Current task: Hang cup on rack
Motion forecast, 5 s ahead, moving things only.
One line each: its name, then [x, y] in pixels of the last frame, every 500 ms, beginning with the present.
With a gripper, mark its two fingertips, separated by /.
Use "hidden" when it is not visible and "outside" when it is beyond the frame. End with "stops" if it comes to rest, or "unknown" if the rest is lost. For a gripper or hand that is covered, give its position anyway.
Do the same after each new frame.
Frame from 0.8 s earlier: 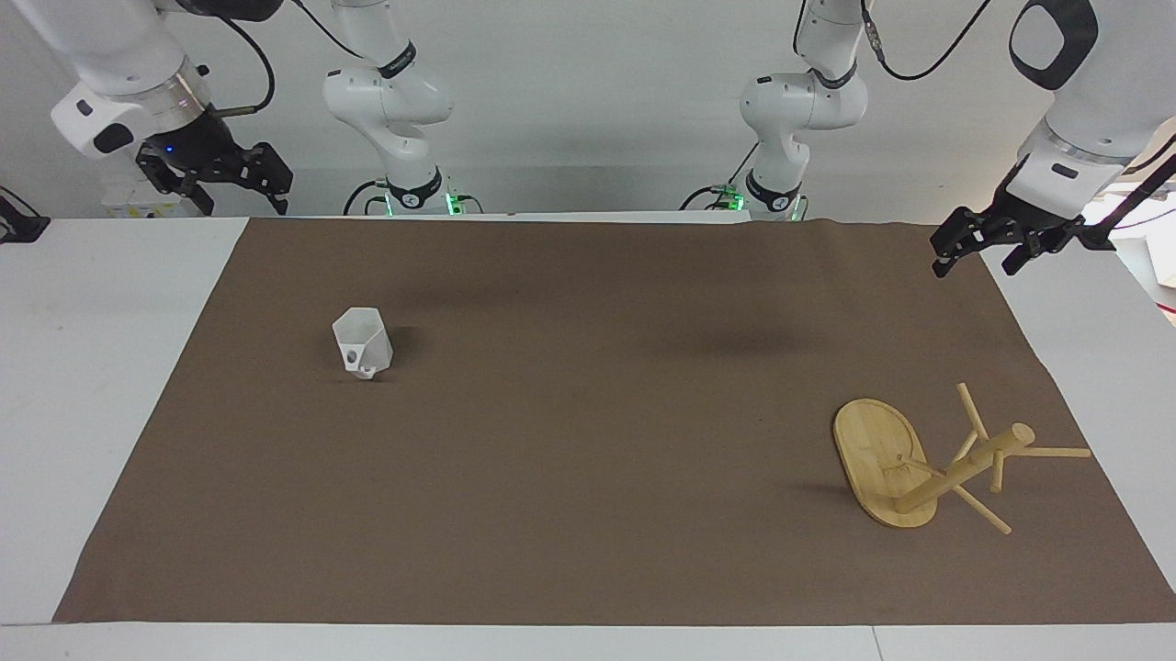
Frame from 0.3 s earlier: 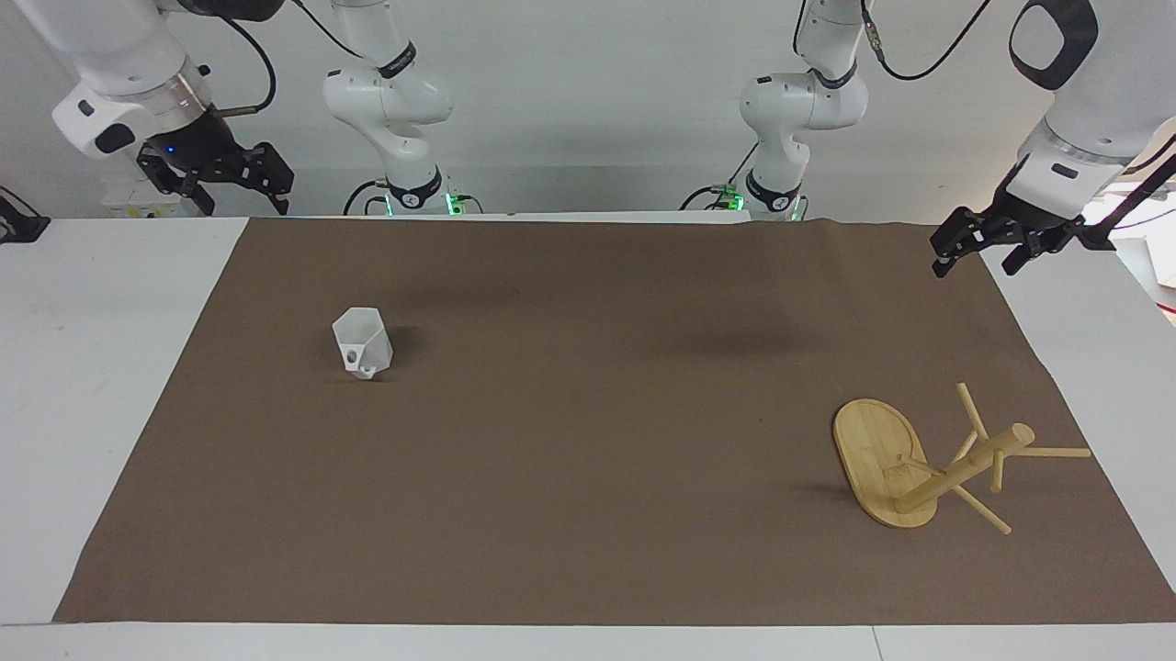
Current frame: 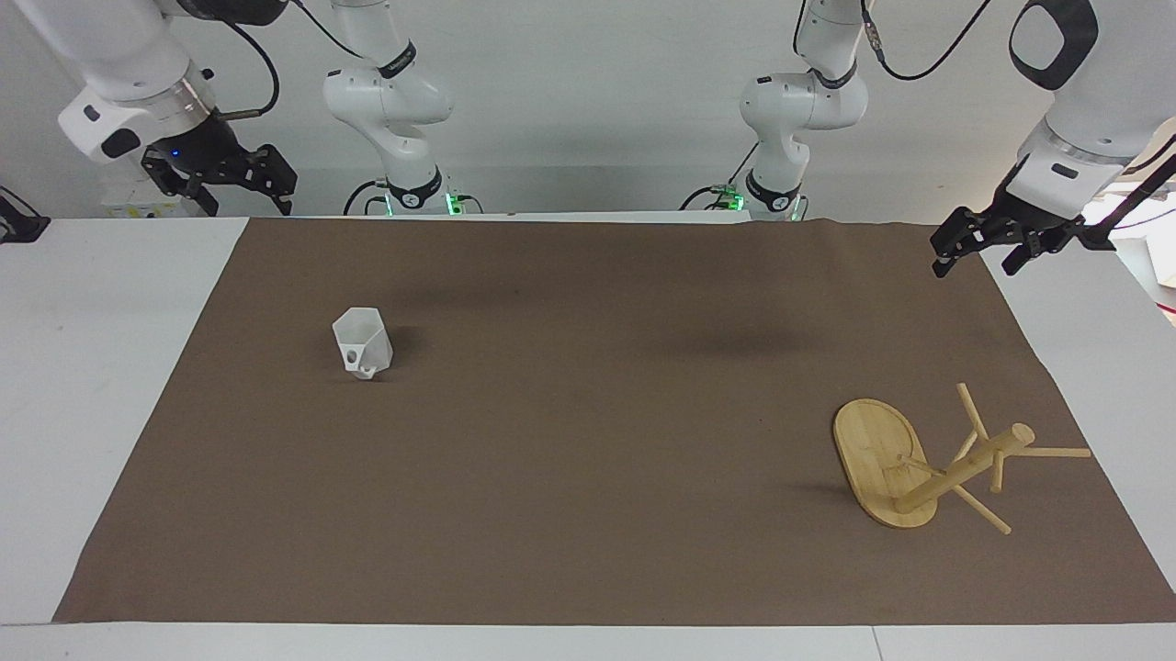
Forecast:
white faceted cup: [362, 342] [362, 342] [362, 342] [362, 342] [362, 342] [362, 342] [362, 342] [367, 339] [418, 341] [526, 348] [594, 349]
robot's left gripper: [944, 271]/[1009, 268] [944, 271]/[1009, 268] [943, 271]/[1009, 268] [943, 271]/[1009, 268] [943, 271]/[1009, 268] [943, 271]/[1009, 268] [943, 271]/[1009, 268] [943, 271]/[1009, 268] [923, 267]/[988, 266] [719, 276]/[777, 269] [615, 304]/[669, 292]
robot's right gripper: [217, 210]/[285, 210] [198, 256]/[262, 225] [239, 366]/[272, 313] [286, 379]/[302, 330] [326, 371]/[338, 328] [345, 368]/[354, 325] [361, 367]/[367, 324] [381, 361]/[385, 321] [428, 362]/[430, 325] [557, 379]/[561, 338] [604, 376]/[611, 336]

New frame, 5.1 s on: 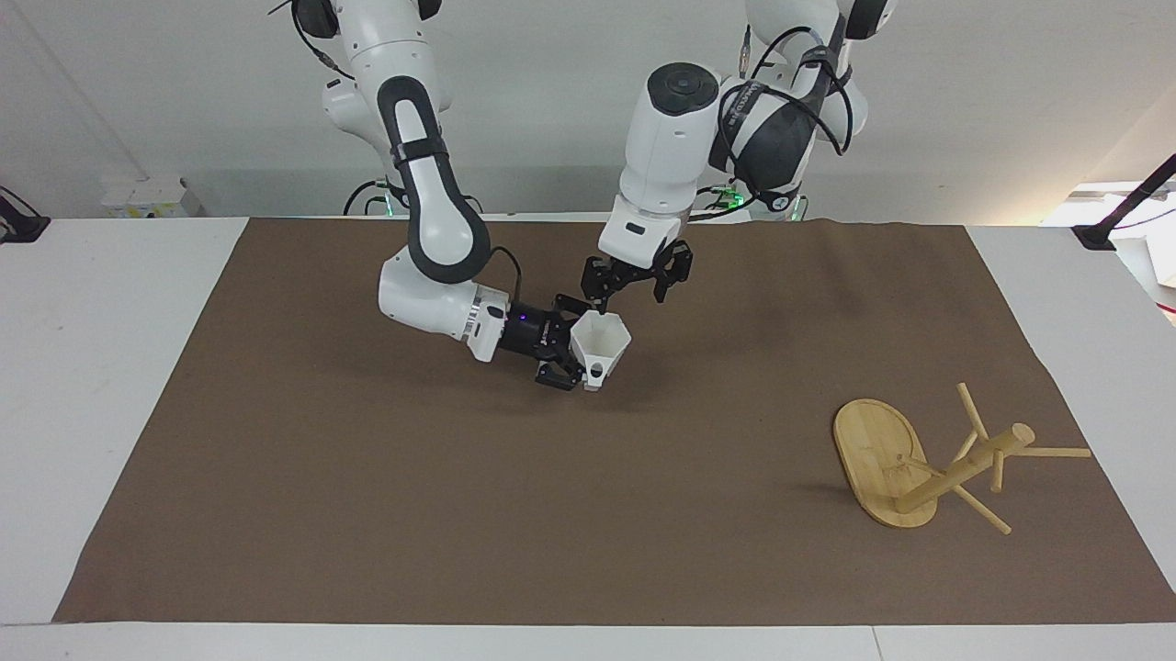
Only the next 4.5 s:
white faceted cup: [599, 349] [597, 351] [593, 355] [600, 379] [678, 411] [780, 433] [851, 445] [875, 449] [895, 465] [904, 476]
robot's left gripper: [604, 312]/[657, 301] [606, 342]/[631, 334] [613, 349]/[615, 349] [619, 368]/[621, 368] [693, 403]/[695, 403] [800, 424]/[801, 424] [855, 431]/[855, 430] [874, 431]/[874, 430] [908, 435]/[908, 423] [877, 390]/[904, 363]
robot's right gripper: [606, 377]/[613, 336] [605, 377]/[612, 337] [600, 382]/[608, 342] [573, 384]/[585, 334] [442, 384]/[451, 335] [304, 357]/[327, 305] [220, 306]/[275, 266] [211, 221]/[284, 208] [198, 217]/[270, 211] [202, 216]/[274, 211]

